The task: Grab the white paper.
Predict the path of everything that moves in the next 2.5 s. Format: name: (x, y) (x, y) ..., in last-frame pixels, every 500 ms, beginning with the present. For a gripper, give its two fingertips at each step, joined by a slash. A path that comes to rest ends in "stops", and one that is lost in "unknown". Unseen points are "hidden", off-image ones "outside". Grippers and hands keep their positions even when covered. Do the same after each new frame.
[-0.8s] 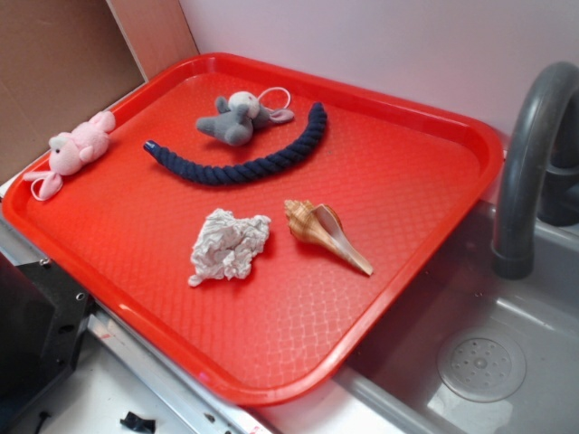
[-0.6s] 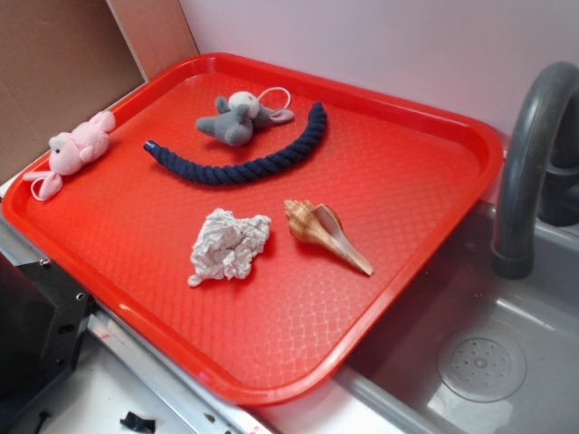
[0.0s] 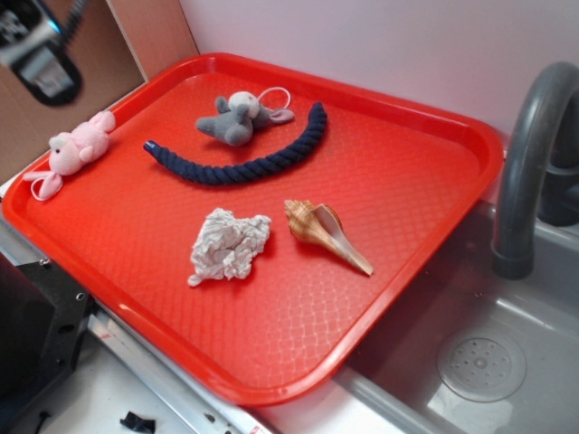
crumpled white paper: (228, 246) (228, 246) (228, 246) (232, 246) (242, 241) (246, 230)
robot's right gripper: (80, 59)/(98, 95) (190, 156)/(199, 203) (221, 221)/(235, 276) (222, 239)/(239, 298) (229, 250)/(244, 290) (236, 262)/(243, 279)

